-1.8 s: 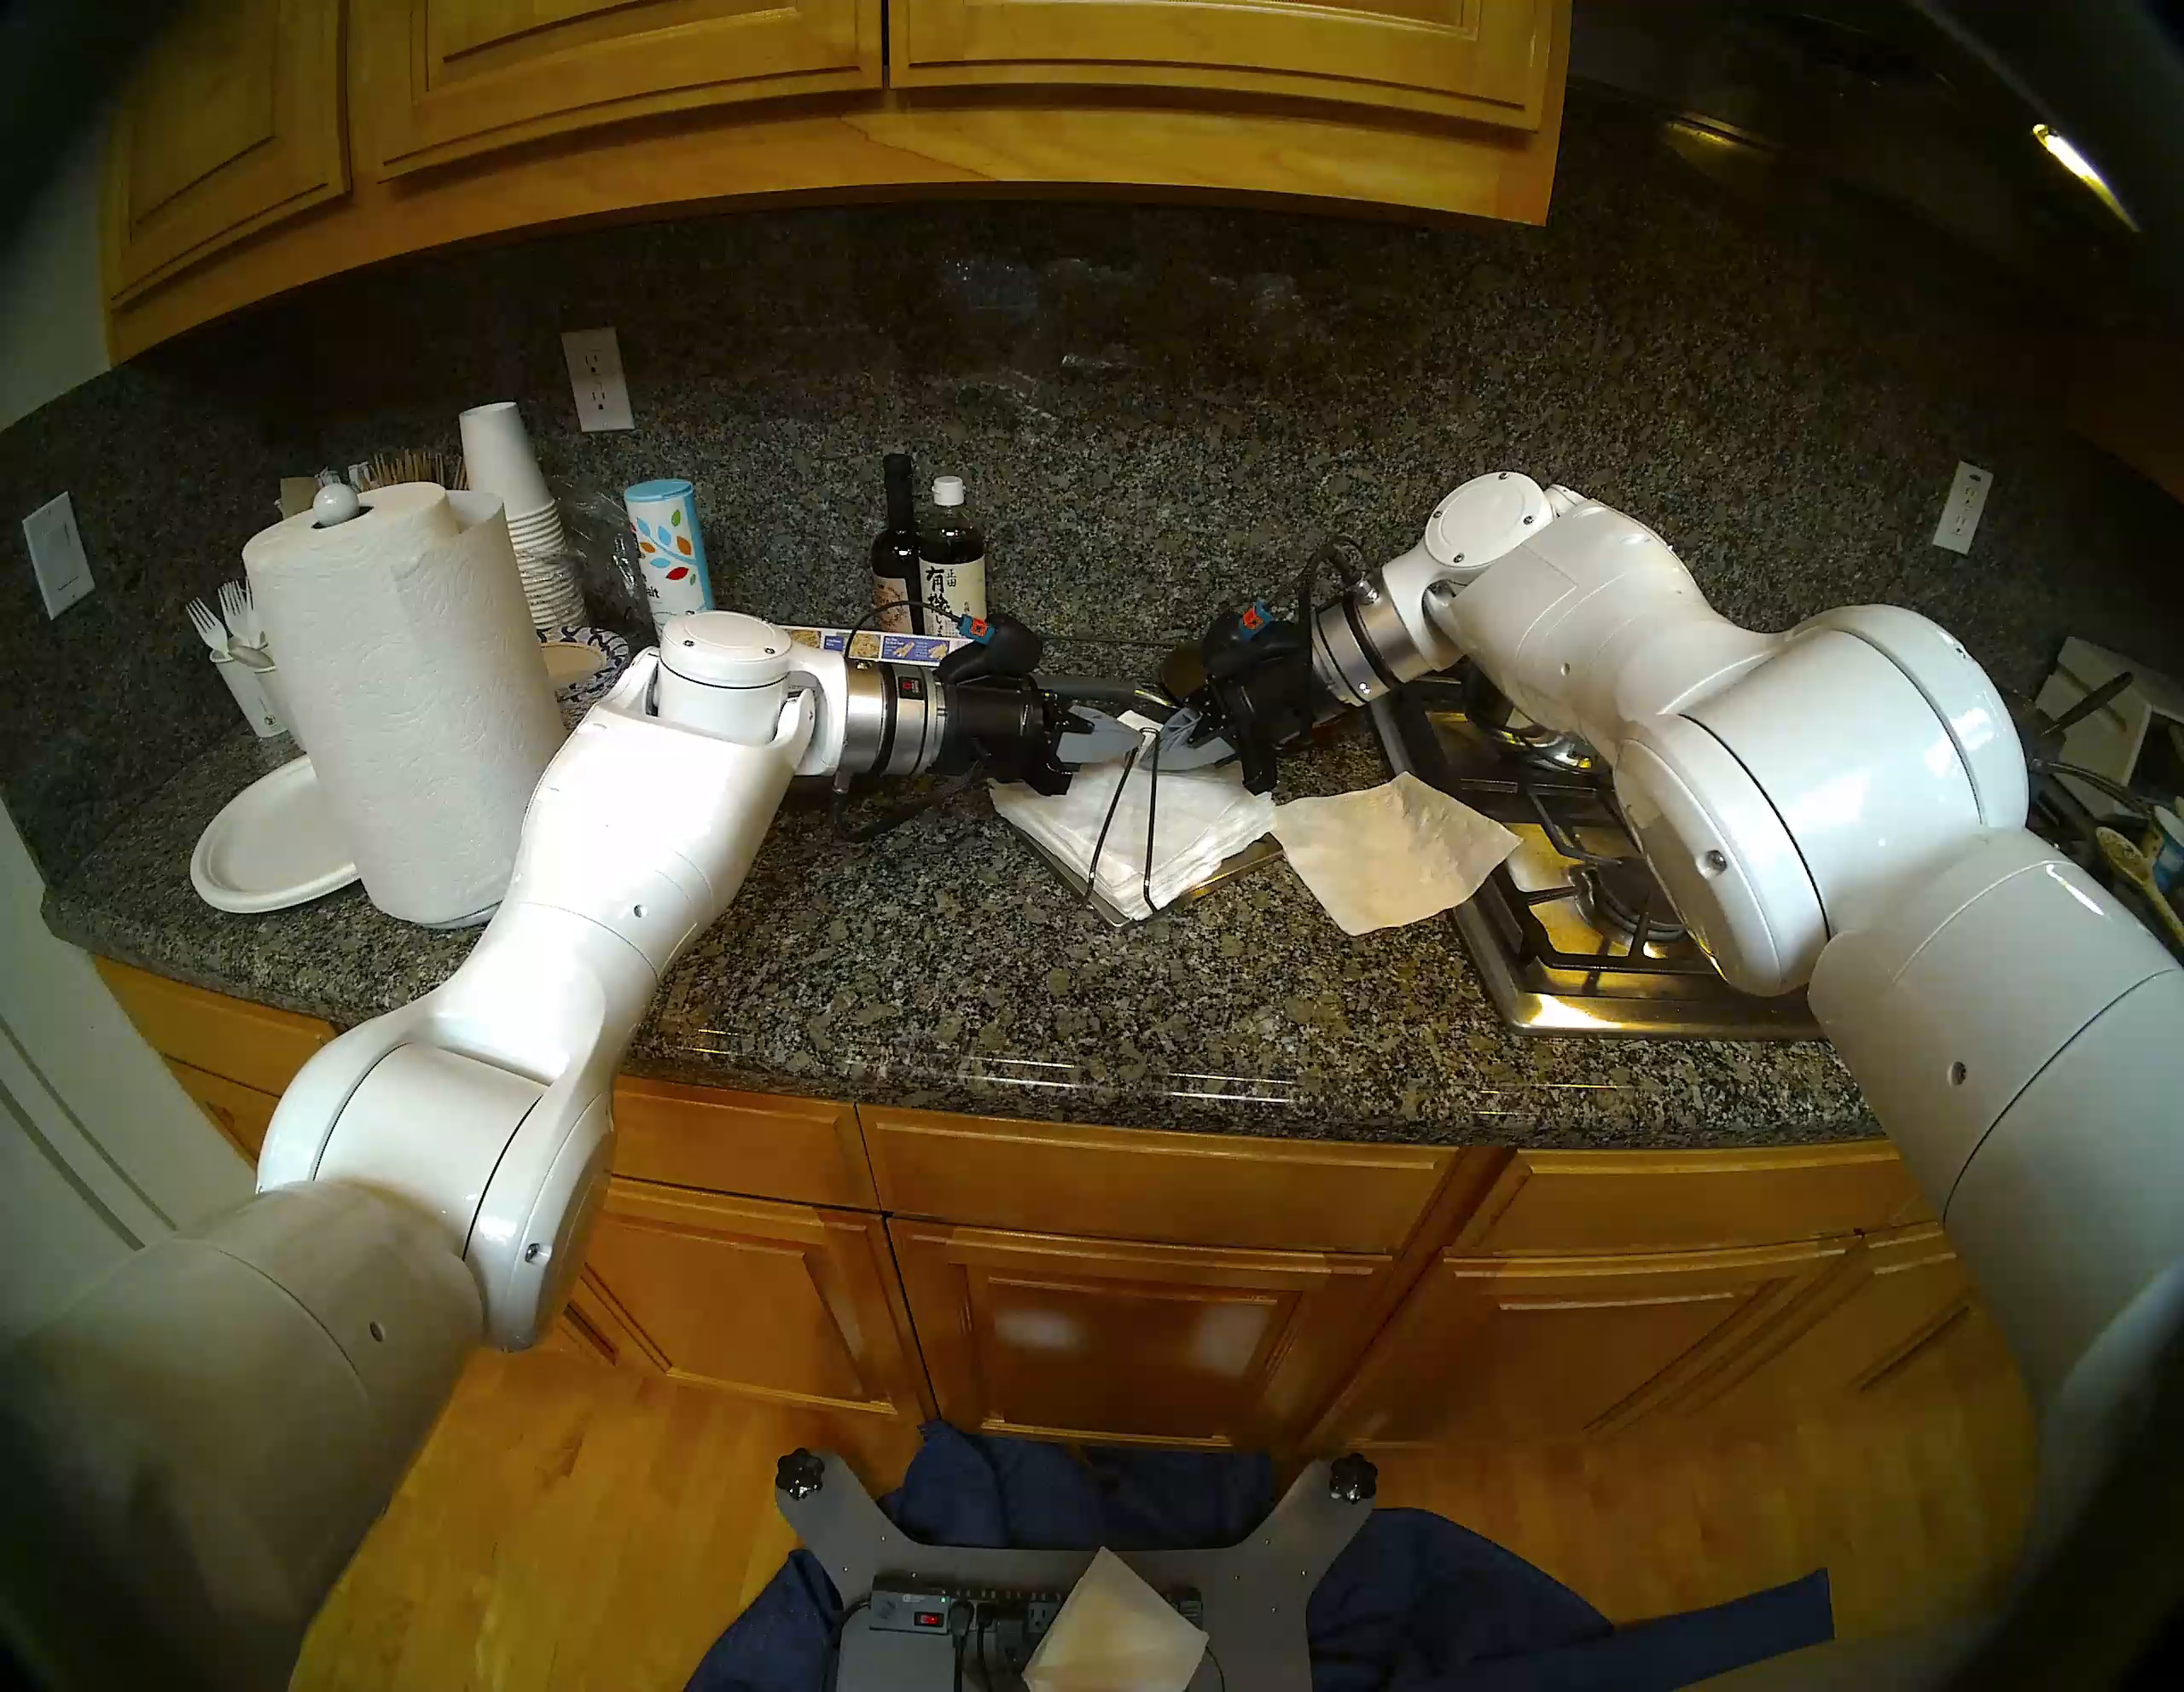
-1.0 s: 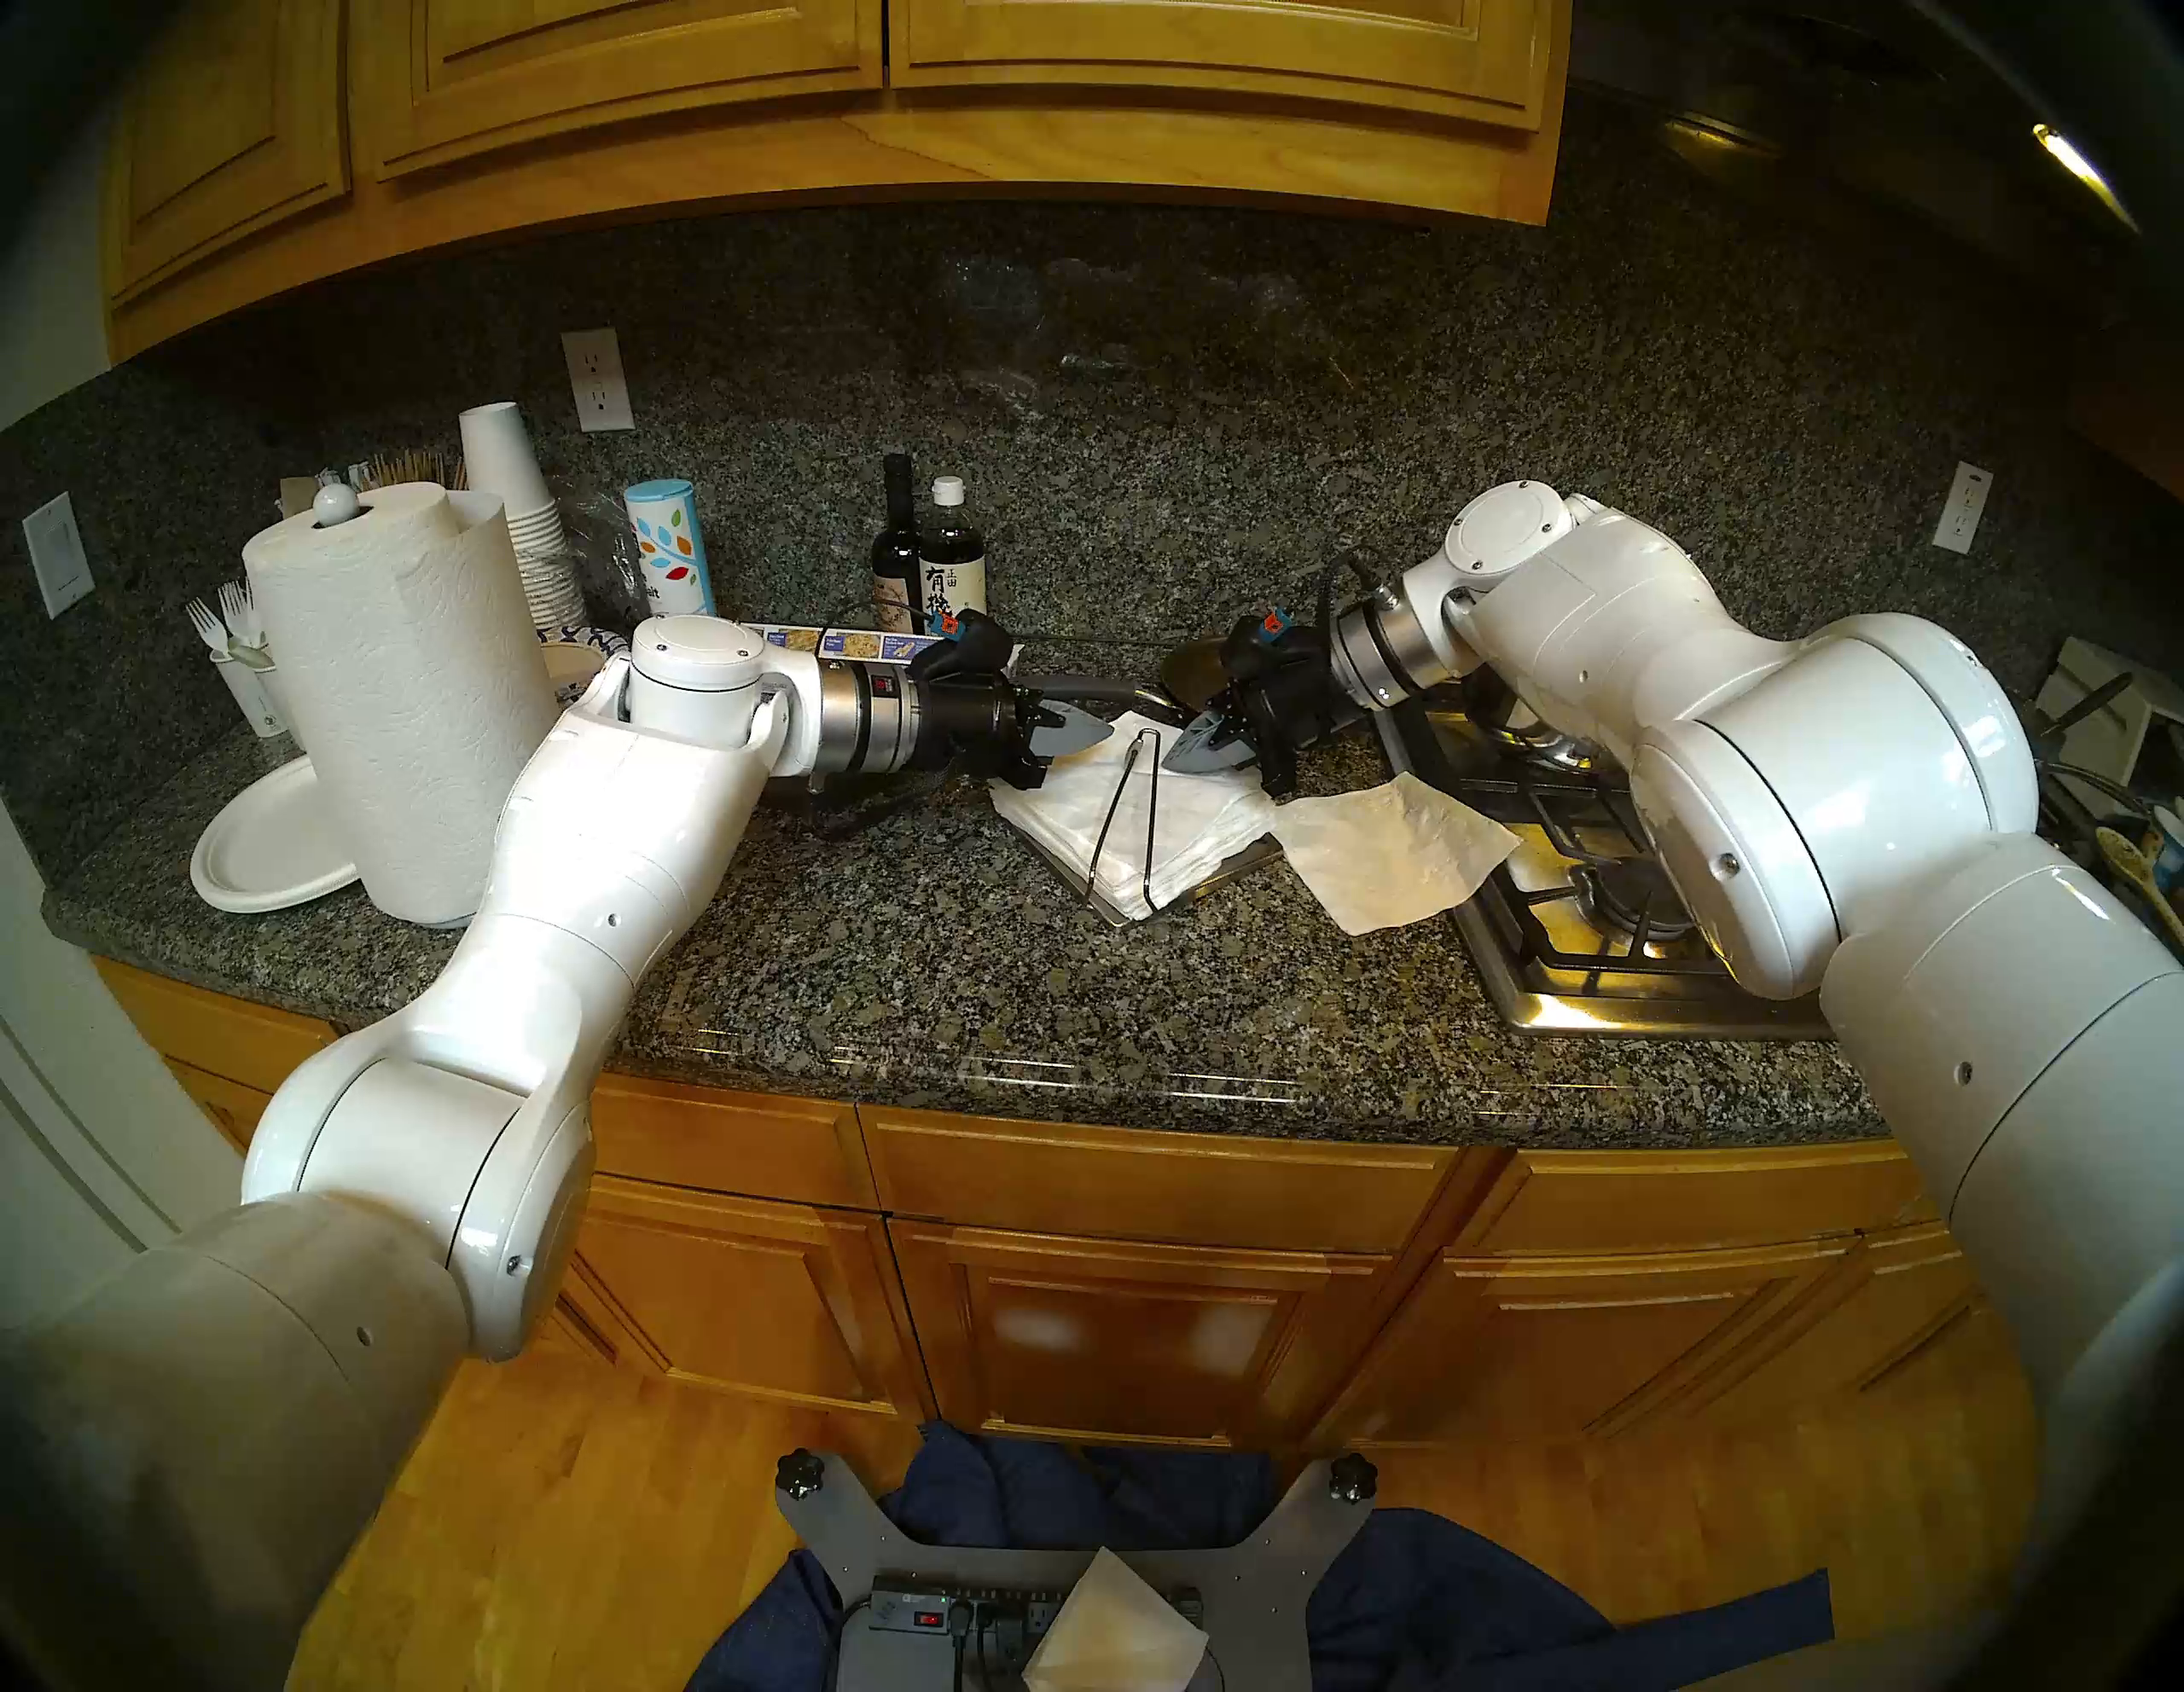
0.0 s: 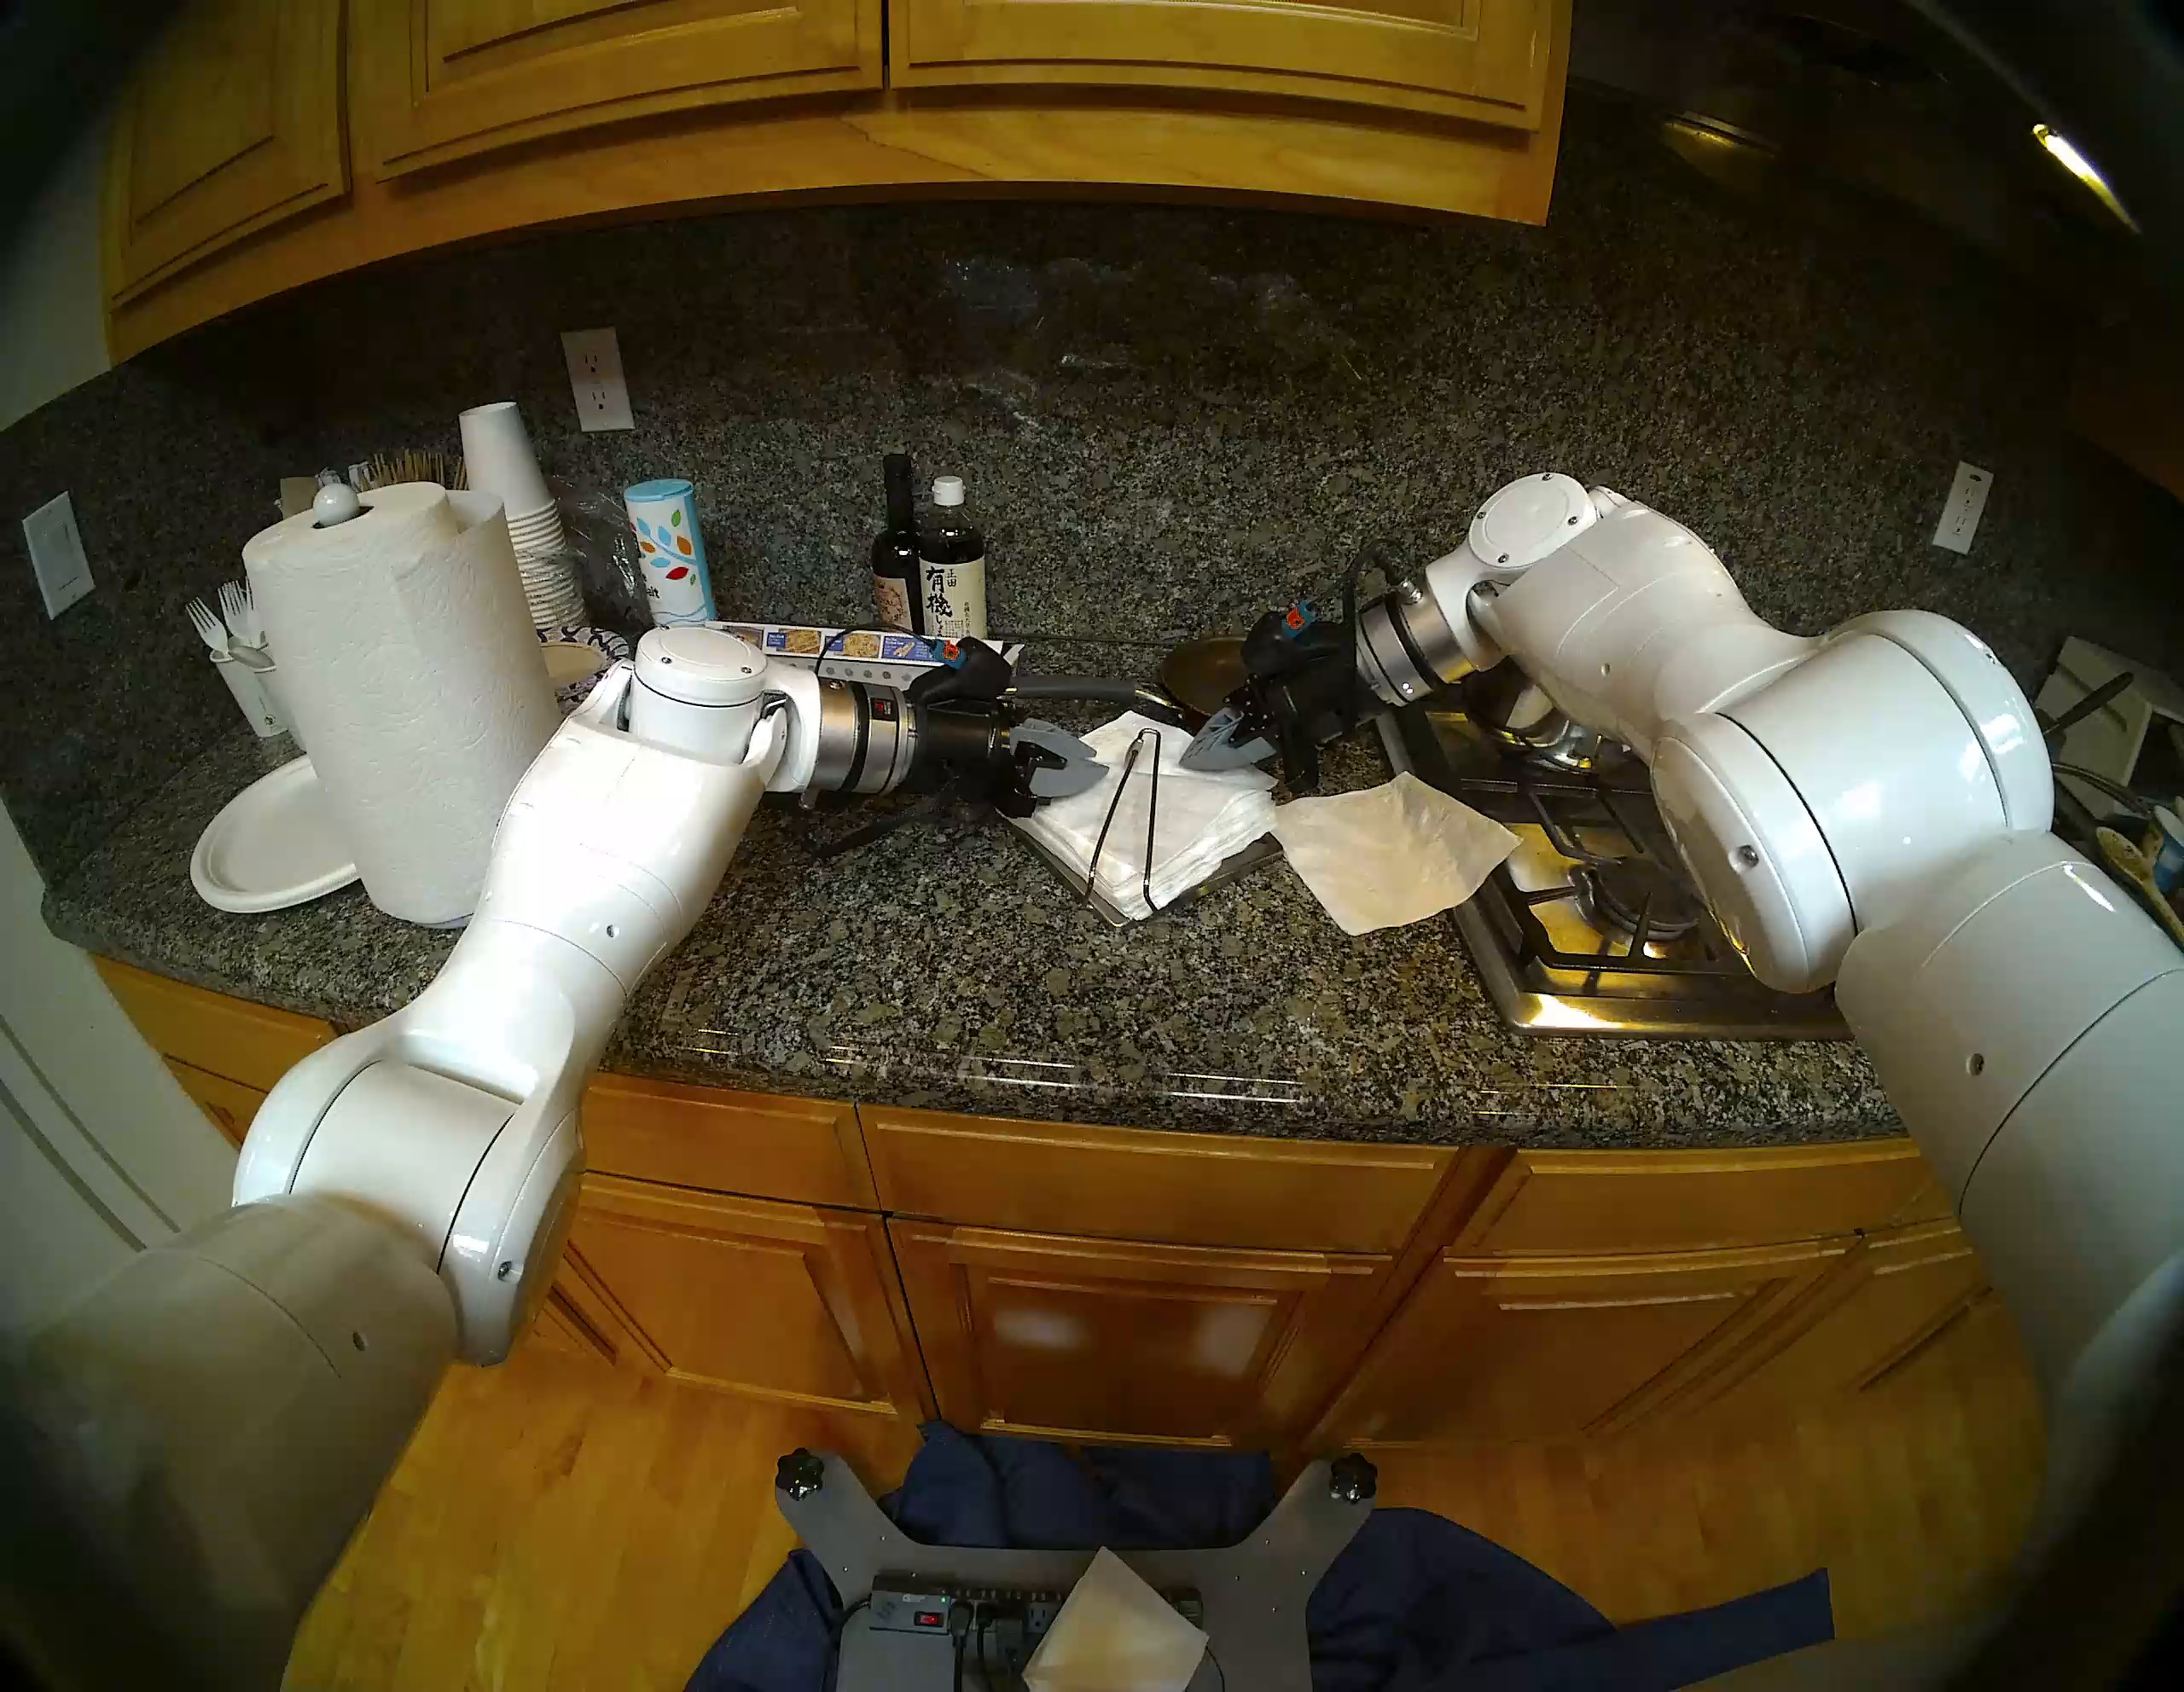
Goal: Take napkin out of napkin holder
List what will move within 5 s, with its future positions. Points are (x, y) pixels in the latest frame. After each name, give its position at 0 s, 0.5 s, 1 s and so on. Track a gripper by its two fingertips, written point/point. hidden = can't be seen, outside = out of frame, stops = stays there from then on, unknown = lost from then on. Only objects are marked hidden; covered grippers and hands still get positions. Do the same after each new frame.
robot's left gripper: (1060, 748)/(1064, 753) (1059, 731)/(1089, 778) (1071, 733)/(1094, 767) (1077, 728)/(1099, 764) (1087, 737)/(1108, 770) (1093, 733)/(1113, 763) (1097, 732)/(1109, 752) (1090, 719)/(1100, 743) (1080, 706)/(1090, 735) (1041, 678)/(1055, 713) (1024, 633)/(1042, 666)
robot's right gripper: (1224, 739)/(1224, 742) (1227, 736)/(1228, 740) (1235, 735)/(1235, 738) (1240, 735)/(1240, 738) (1247, 737)/(1247, 741) (1249, 739)/(1250, 742) (1249, 738)/(1250, 742) (1250, 739)/(1250, 743) (1249, 739)/(1250, 743) (1250, 737)/(1250, 741) (1250, 704)/(1251, 711)

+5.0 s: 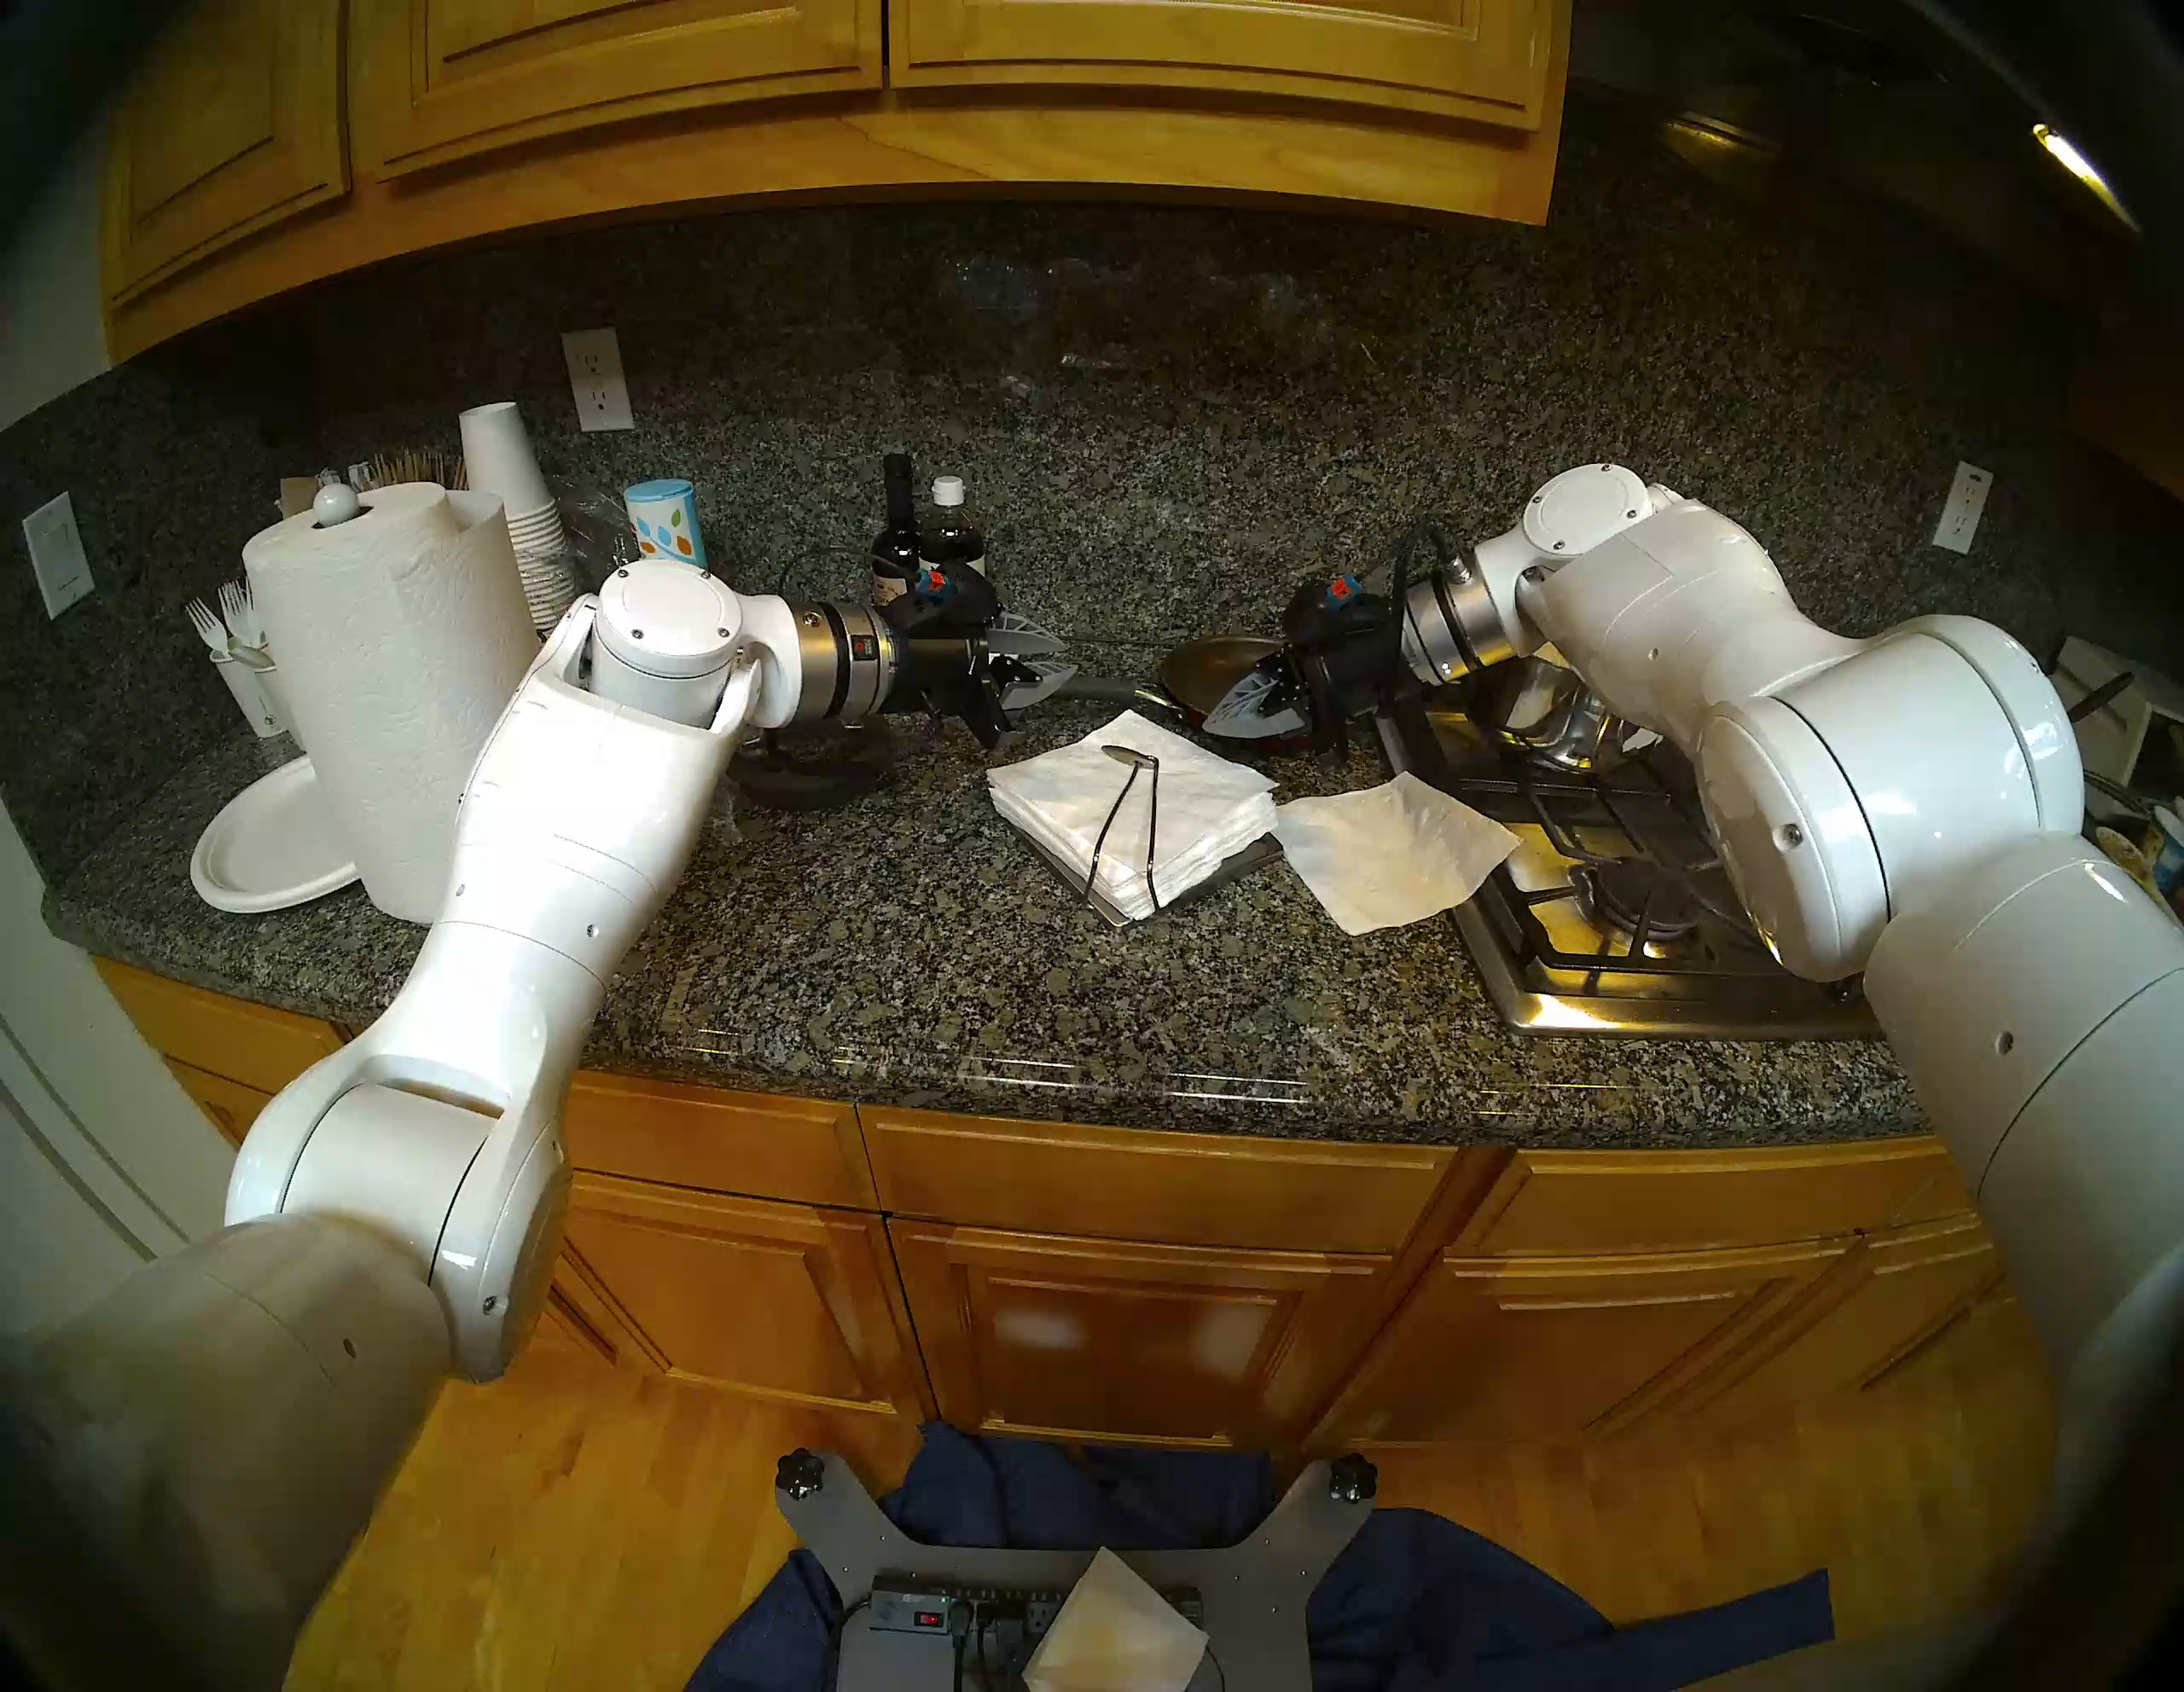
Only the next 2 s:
robot's left gripper: (1024, 633)/(1042, 666) (995, 619)/(1033, 688) (976, 620)/(1018, 690) stops
robot's right gripper: (1250, 704)/(1251, 711) (1252, 635)/(1252, 643) (1270, 584)/(1269, 608) (1275, 560)/(1271, 603) (1276, 555)/(1271, 598)

